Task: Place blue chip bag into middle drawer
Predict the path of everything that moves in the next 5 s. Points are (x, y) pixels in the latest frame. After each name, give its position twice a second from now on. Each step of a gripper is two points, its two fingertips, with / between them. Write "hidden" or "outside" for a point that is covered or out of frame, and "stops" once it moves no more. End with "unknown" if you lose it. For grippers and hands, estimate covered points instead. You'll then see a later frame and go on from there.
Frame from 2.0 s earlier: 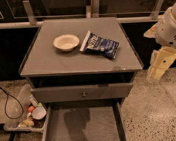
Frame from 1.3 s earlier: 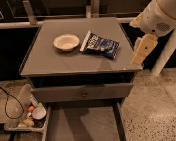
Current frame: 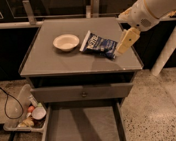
blue chip bag: (100, 45) (100, 45) (100, 45) (100, 45) (99, 45) (99, 46) (98, 45) (101, 44) (106, 43) (113, 52) (110, 61)
robot gripper: (117, 54)/(119, 17) (110, 50)/(116, 20) (105, 52)/(112, 26) (101, 55)/(108, 33) (98, 56)/(105, 37) (98, 53)/(102, 41) (98, 51)/(100, 43) (103, 49)/(105, 41) (108, 48)/(110, 39) (116, 58)/(118, 45) (113, 68)/(115, 54)

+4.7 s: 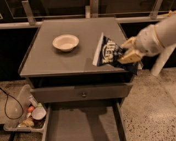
blue chip bag: (115, 55) (107, 65) (107, 72) (107, 79) (101, 94) (96, 109) (94, 122) (95, 122) (94, 123) (94, 123) (94, 124)
robot gripper: (119, 61)/(121, 47) (111, 73)/(114, 58) (111, 79)/(114, 65) (111, 87)/(115, 73) (104, 102)/(108, 89) (99, 117)/(102, 104) (97, 130)/(100, 120) (97, 130)/(101, 121) (97, 130)/(100, 121) (96, 130)/(100, 121) (95, 130)/(99, 121)

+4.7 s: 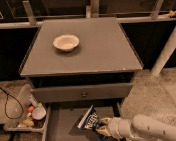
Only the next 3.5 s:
blue chip bag: (94, 123) (93, 125) (92, 126) (93, 123) (93, 121) stops
robot gripper: (96, 130)/(100, 121) (95, 131)/(98, 121) (94, 131)/(97, 122) (94, 128)/(98, 120) (94, 126)/(98, 119) stops

